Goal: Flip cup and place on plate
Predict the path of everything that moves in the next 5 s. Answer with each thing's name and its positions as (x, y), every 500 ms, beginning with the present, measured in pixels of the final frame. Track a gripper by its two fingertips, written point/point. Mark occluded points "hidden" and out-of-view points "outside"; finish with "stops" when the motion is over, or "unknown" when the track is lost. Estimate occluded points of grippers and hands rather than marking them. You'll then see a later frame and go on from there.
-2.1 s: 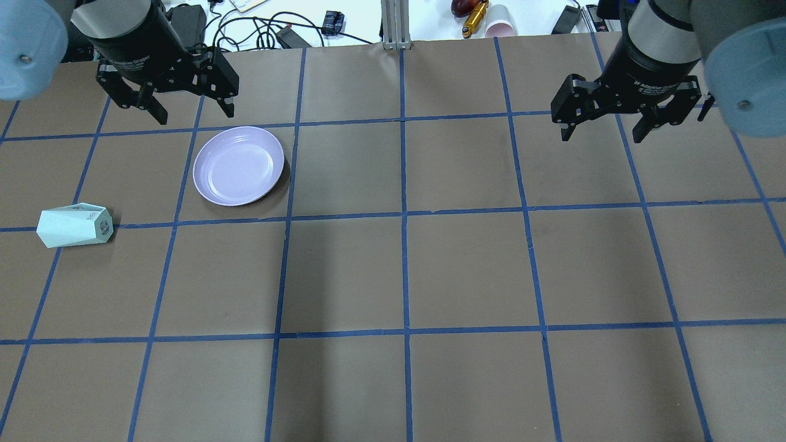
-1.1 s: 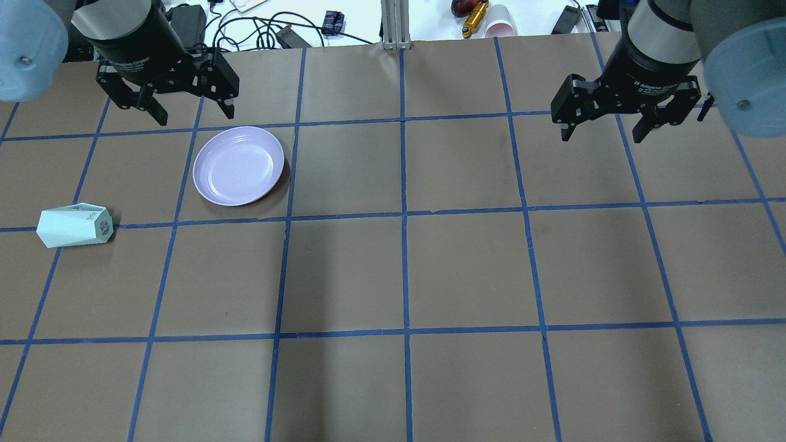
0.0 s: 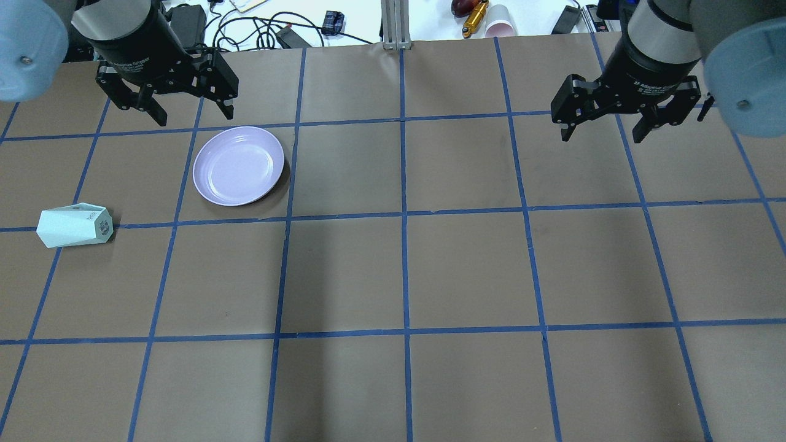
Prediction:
robot's left gripper: (170, 122)/(230, 114) (170, 122)/(230, 114) (170, 123)/(230, 114) (170, 122)/(230, 114) (170, 122)/(230, 114) (168, 121)/(228, 113) (145, 120)/(203, 112) (125, 120)/(183, 111) (108, 121)/(167, 114) (76, 131)/(135, 121) (35, 144)/(94, 129)

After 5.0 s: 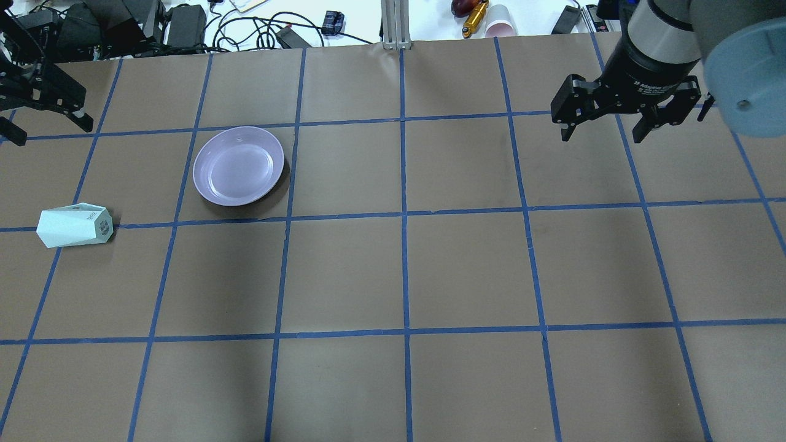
robot's left gripper: (34, 144)/(94, 130) (8, 152)/(67, 138) outside/(21, 157) outside outside outside outside outside outside outside outside

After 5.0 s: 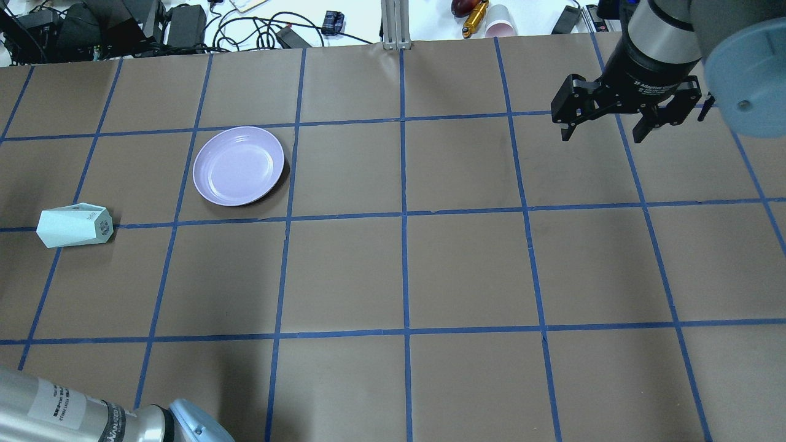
robot's left gripper: outside outside/(7, 224) outside/(8, 220) (18, 233)/(22, 215) (34, 233)/(34, 215) (44, 232)/(40, 214) (54, 233)/(47, 214) (63, 234)/(56, 215) (73, 234)/(67, 215) (78, 234)/(72, 215) (84, 232)/(79, 217)

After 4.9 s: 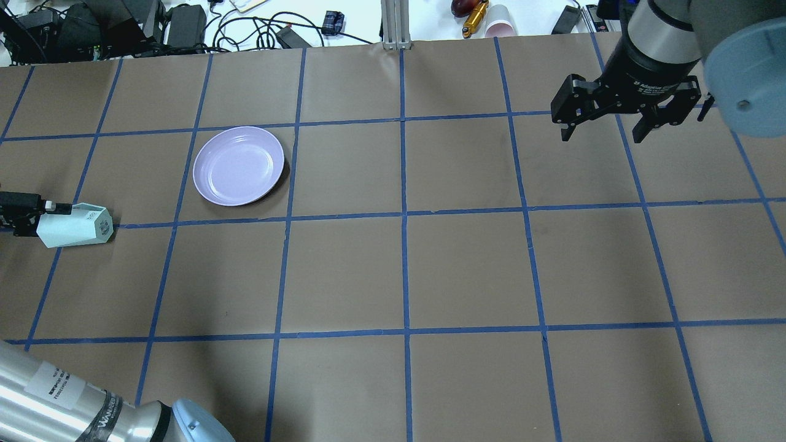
mint green faceted cup: (75, 226) (75, 226) (75, 226) (73, 224) (68, 216) (68, 213) (68, 211) (70, 204) (79, 184) (97, 164) (125, 146)
robot's left gripper: (82, 233)/(77, 216) (87, 229)/(84, 220) (87, 226)/(86, 223) (85, 224)/(84, 221) (83, 219)/(83, 217) (82, 216)/(82, 214) (83, 214)/(83, 212) (85, 206)/(85, 204) (95, 186)/(95, 184) (117, 163)/(118, 161) (144, 143)/(146, 141)

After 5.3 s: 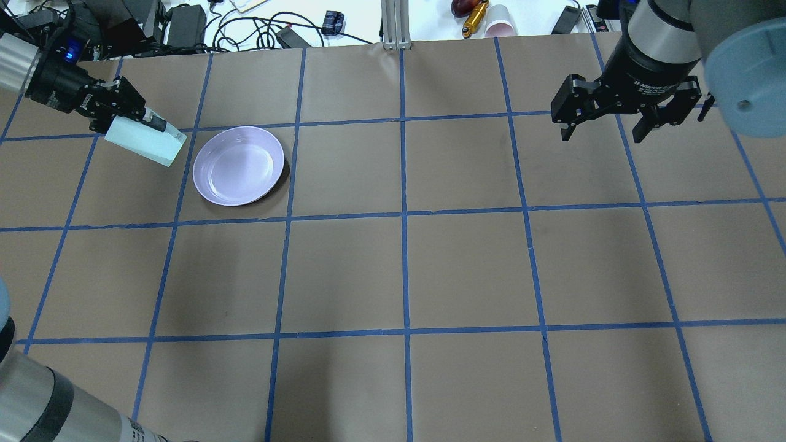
mint green faceted cup: (146, 138) (174, 138) (201, 139) (213, 141) (218, 147) (223, 152) (226, 155) stops
robot's left gripper: (166, 135)/(168, 132) (204, 132)/(207, 130) (224, 134)/(227, 132) (234, 143)/(238, 142) (244, 151)/(248, 151) (242, 157)/(246, 158) (245, 162)/(248, 163) (251, 164)/(255, 165) (252, 165)/(255, 166) (245, 164)/(263, 169) (232, 161)/(270, 171)

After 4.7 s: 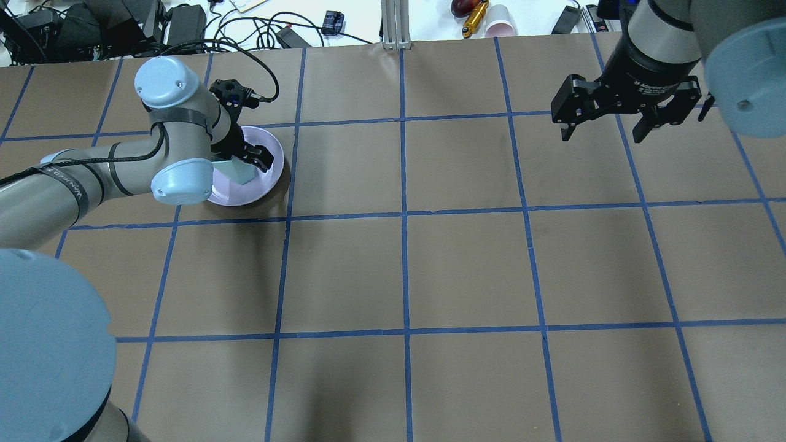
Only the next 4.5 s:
robot's left gripper: (237, 162)/(268, 171) (232, 160)/(269, 170) (225, 152)/(265, 162) (209, 133)/(252, 140) (191, 120)/(239, 124) (177, 126)/(229, 127) (171, 136)/(227, 136) (167, 128)/(226, 127) (167, 153)/(227, 151) (164, 160)/(226, 157)

